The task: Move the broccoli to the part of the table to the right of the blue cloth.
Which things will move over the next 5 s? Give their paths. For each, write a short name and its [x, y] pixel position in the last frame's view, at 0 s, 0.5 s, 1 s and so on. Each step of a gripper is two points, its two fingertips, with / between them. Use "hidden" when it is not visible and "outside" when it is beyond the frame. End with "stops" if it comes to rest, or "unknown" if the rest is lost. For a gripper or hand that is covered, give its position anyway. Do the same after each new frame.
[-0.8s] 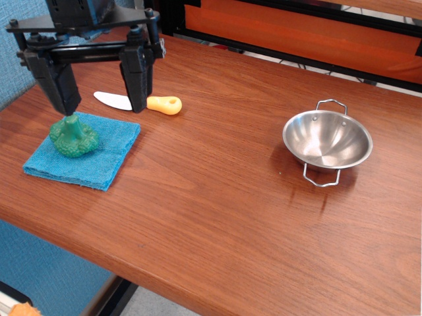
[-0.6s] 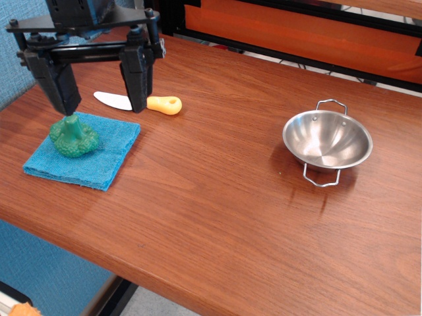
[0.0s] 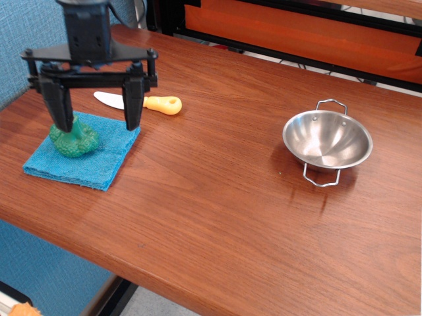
green toy broccoli: [74, 137] [74, 137] [72, 138] [71, 139] [70, 140] [65, 122] [92, 111] [187, 153] [278, 216] [312, 257] [320, 265]
black robot gripper: [67, 132]/[132, 130] [62, 126]/[118, 125] [60, 130]/[106, 128] [58, 133]/[93, 130] [57, 137]/[81, 132] [55, 118]/[76, 112] [80, 107]/[103, 99] [172, 147]/[199, 140] [262, 207]/[293, 205] [297, 247]/[329, 249] [301, 253]/[343, 258]

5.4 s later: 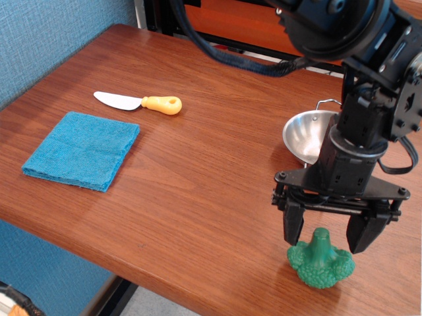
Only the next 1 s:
black robot gripper: [291, 244]/[355, 253] [283, 199]/[348, 205] [255, 143]/[317, 156]

